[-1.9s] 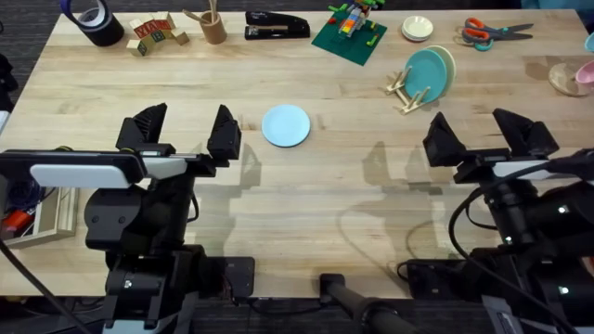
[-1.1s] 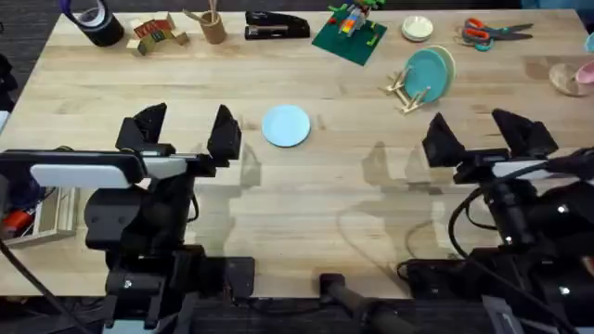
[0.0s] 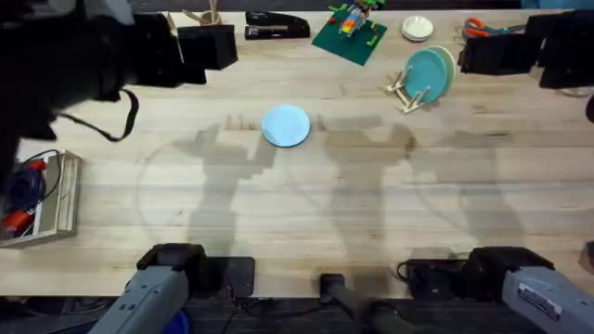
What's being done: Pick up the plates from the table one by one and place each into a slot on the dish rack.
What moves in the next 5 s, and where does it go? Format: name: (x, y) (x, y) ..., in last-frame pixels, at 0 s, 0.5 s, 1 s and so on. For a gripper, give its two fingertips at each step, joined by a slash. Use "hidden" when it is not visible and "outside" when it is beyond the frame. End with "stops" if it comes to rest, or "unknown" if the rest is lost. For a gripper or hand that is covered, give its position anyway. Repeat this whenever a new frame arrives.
robot's left gripper: (159, 35)/(220, 36) (174, 50)/(230, 50) (182, 50)/(221, 50) (201, 45)/(201, 45) (242, 41)/(242, 41) (260, 60)/(260, 60) (261, 67)/(261, 67) (258, 70)/(258, 70) (258, 85)/(258, 85) (261, 107)/(261, 107) (264, 117)/(264, 117)

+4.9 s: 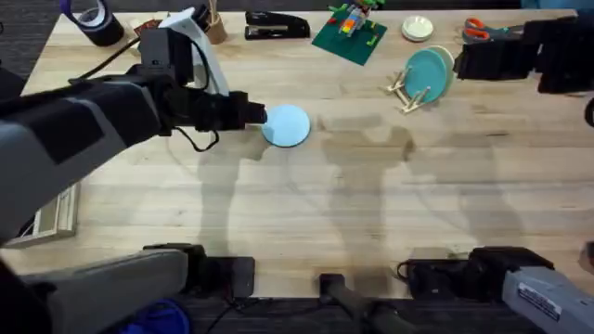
robot's left gripper: (263, 116)/(263, 116) (271, 127)/(271, 127) stops
robot's right gripper: (462, 64)/(519, 62) (462, 64)/(519, 62) (462, 64)/(519, 62) (432, 68)/(477, 67) (377, 79)/(404, 85) (350, 82)/(378, 94) (336, 86)/(371, 94) (316, 102)/(353, 106) (296, 108)/(330, 112) (289, 116)/(319, 119) (297, 115)/(310, 117)

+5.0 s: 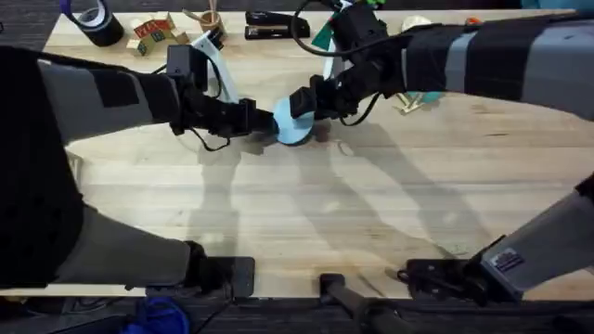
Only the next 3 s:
robot's left gripper: (275, 128)/(275, 127) (274, 127)/(275, 127) (274, 126)/(274, 126) (253, 100)/(253, 100) (216, 109)/(216, 109) (187, 108)/(232, 103) (187, 108)/(232, 103)
robot's right gripper: (297, 115)/(310, 117) (300, 111)/(301, 111) stops

